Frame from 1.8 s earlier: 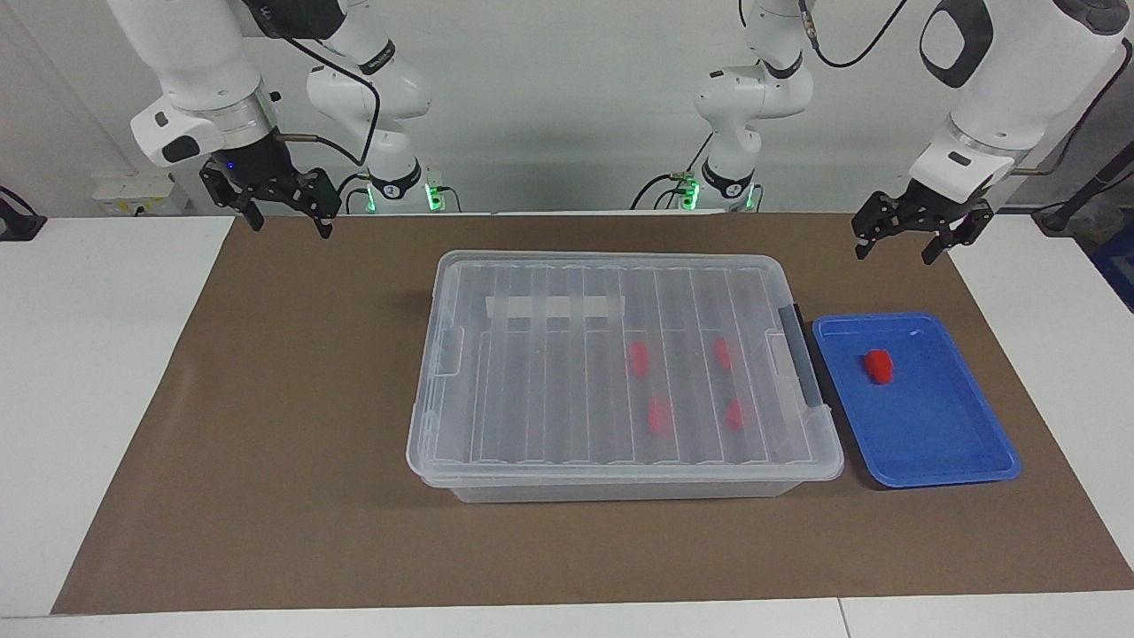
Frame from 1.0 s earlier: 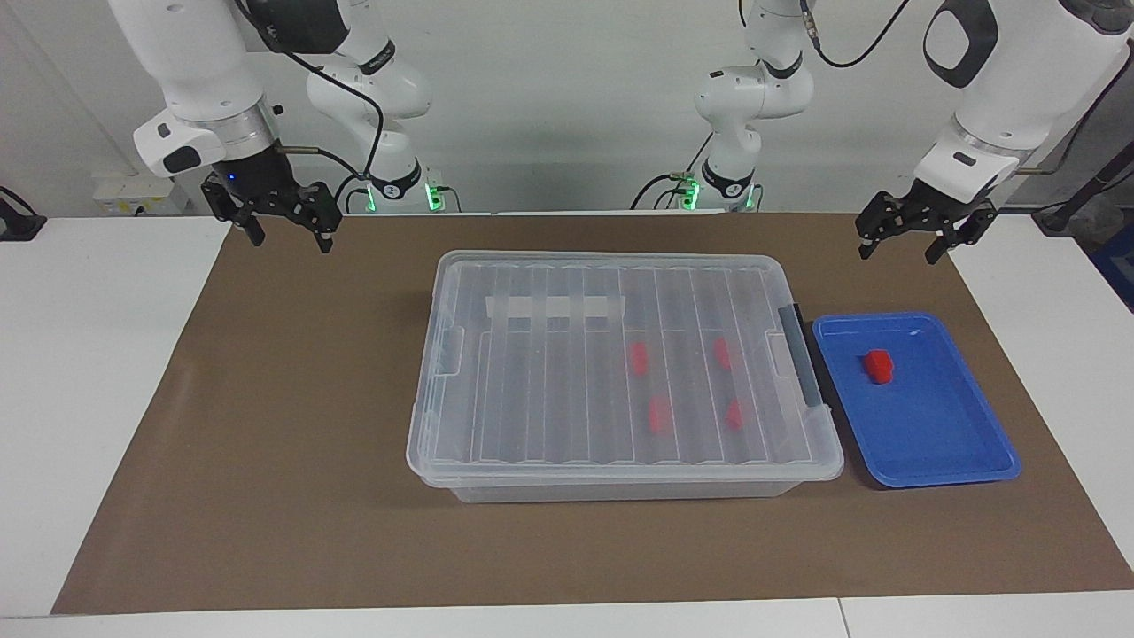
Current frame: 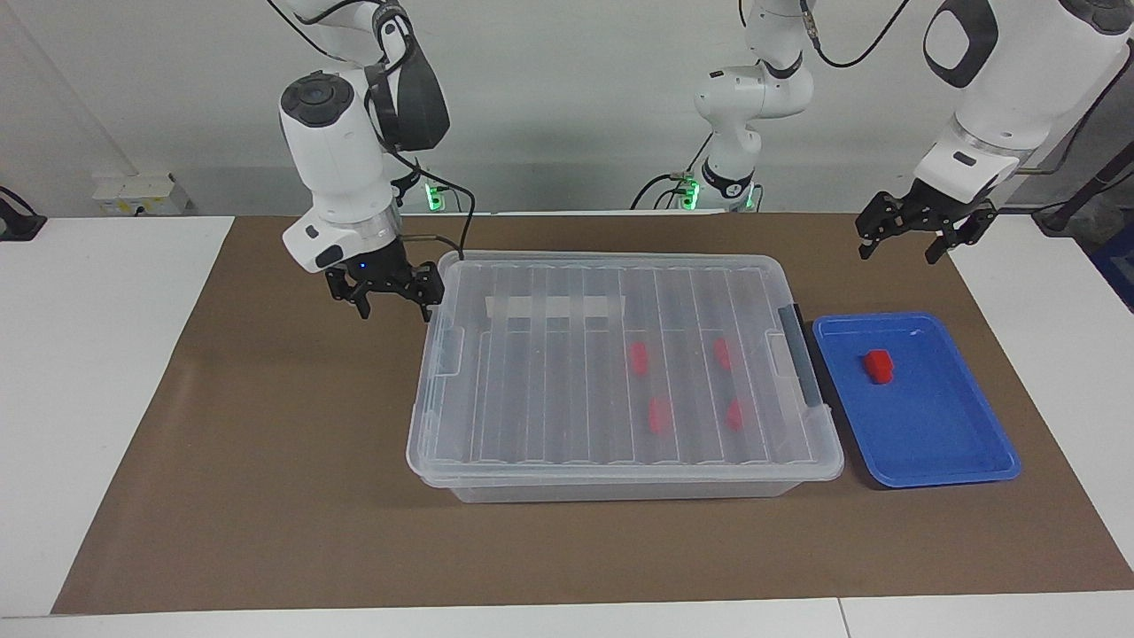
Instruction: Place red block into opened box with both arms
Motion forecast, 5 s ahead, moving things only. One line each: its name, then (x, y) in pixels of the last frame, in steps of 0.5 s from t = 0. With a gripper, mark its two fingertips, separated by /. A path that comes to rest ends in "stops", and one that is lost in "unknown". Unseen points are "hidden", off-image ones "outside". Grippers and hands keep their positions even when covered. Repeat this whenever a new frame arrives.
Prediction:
clear plastic box lid: (620, 365) (620, 365) (607, 365) (569, 365) (527, 365) (482, 365) (459, 365) stops
robot's left gripper: (869, 254)/(930, 257) (869, 254)/(930, 257) (869, 254)/(930, 257) (869, 254)/(930, 257) (869, 254)/(930, 257) (869, 254)/(930, 257) (869, 254)/(930, 257) (877, 261)/(937, 261) (904, 297)/(960, 292) (882, 348)/(934, 347) (874, 367)/(925, 369)
robot's right gripper: (369, 315)/(426, 318) (393, 333)/(447, 334) (375, 337)/(430, 337) (335, 346)/(391, 339) (298, 352)/(355, 336) (256, 353)/(312, 328) (235, 353)/(291, 325) (236, 335)/(294, 311) (278, 300)/(340, 293) (315, 275)/(376, 280) (274, 239)/(338, 247)

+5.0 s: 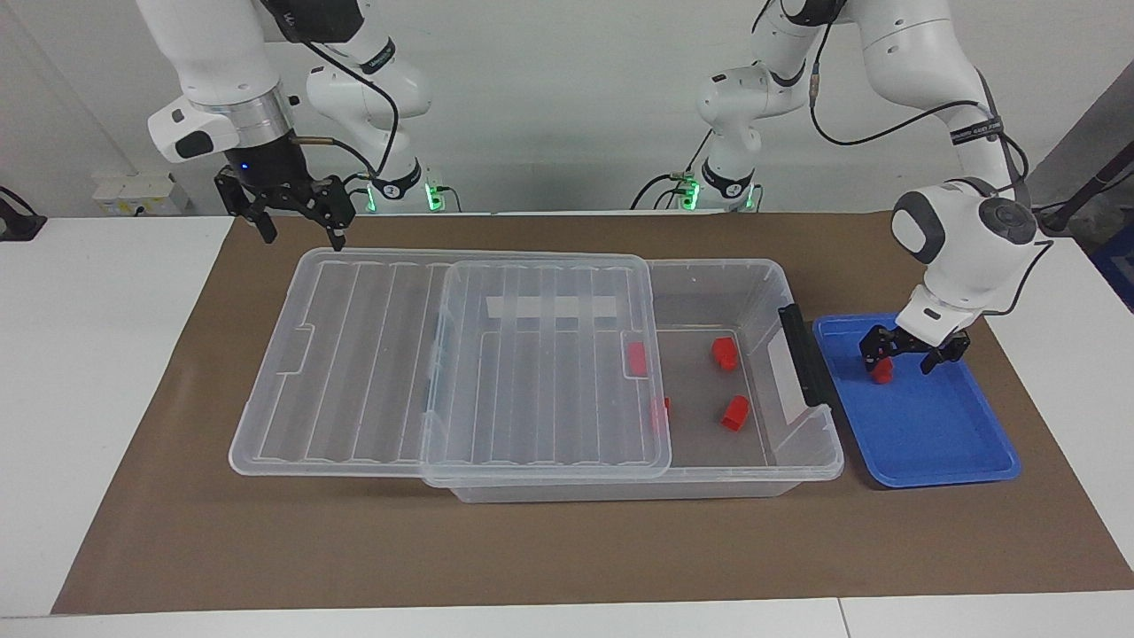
small red block: (879, 365) (879, 365) (879, 365) (879, 366) (890, 360) (890, 326) (830, 317) (759, 339) (732, 347) (719, 356) (709, 366)
robot's left gripper: (874, 367)/(925, 369) (867, 366)/(915, 366) (861, 367)/(908, 366) (865, 370)/(897, 369) (872, 368)/(889, 367) (910, 300)/(929, 298) (805, 322)/(823, 317) (744, 346)/(759, 338) (718, 355)/(733, 347) (709, 366)/(724, 357) (699, 374)/(713, 367)
robot's right gripper: (274, 239)/(338, 247) (260, 230)/(321, 240) (261, 232)/(323, 241) (263, 231)/(326, 239) (266, 230)/(328, 238) (264, 231)/(327, 239) (259, 232)/(322, 240) (260, 233)/(322, 241) (261, 232)/(323, 240) (260, 235)/(321, 242) (260, 257)/(299, 262)

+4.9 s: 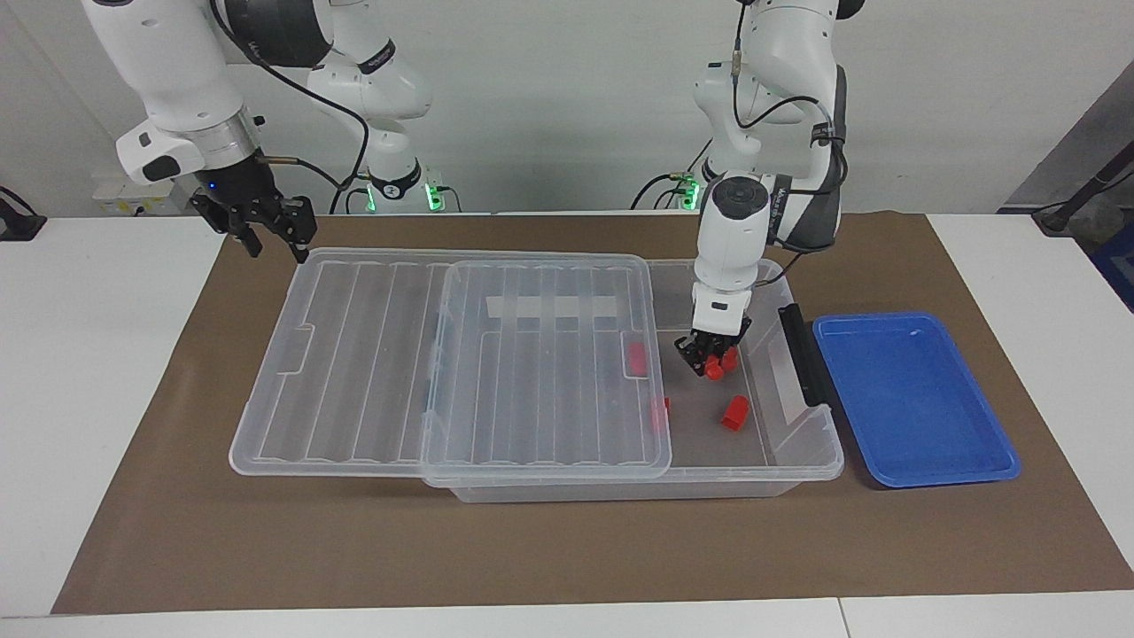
clear plastic box lid: (457, 365) (457, 365) (457, 365) (457, 365) (457, 365) (461, 365) (503, 365) (558, 365) (598, 365) (614, 365) (617, 365)
small red block: (711, 365) (698, 370) (693, 373) stops
robot's left gripper: (701, 373)/(715, 366) (687, 382)/(701, 374) (684, 384)/(698, 377) (676, 387)/(707, 370) (697, 382)/(727, 363) (775, 332)/(813, 315) (861, 280)/(919, 270) (899, 266)/(956, 255) (848, 266)/(910, 262) (855, 250)/(916, 245) (854, 249)/(916, 243)
robot's right gripper: (256, 251)/(304, 257) (263, 290)/(264, 290) (246, 327)/(246, 327) (243, 351)/(244, 351) (249, 352)/(250, 352) (261, 353)/(262, 353) (300, 355)/(301, 355) (361, 350)/(362, 350) (407, 342)/(407, 342) (413, 341)/(414, 341) (420, 339)/(421, 339)

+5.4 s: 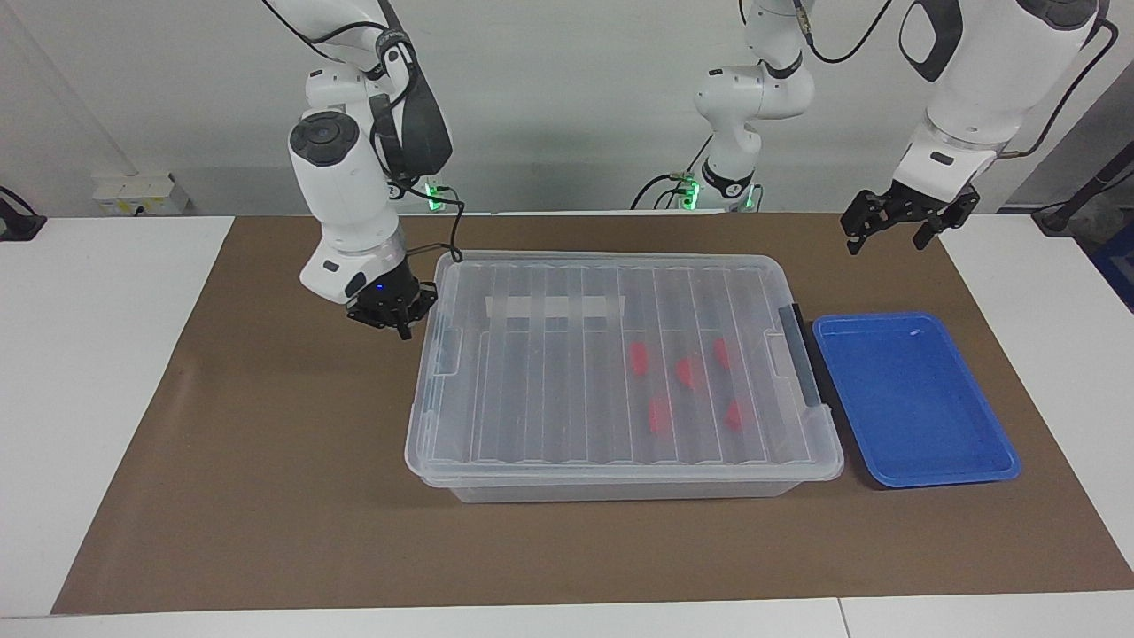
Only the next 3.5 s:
robot's right gripper: (406, 335)/(407, 335) (323, 308)/(345, 307) (264, 264)/(325, 268) (239, 229)/(305, 234) (249, 228)/(314, 232) stops

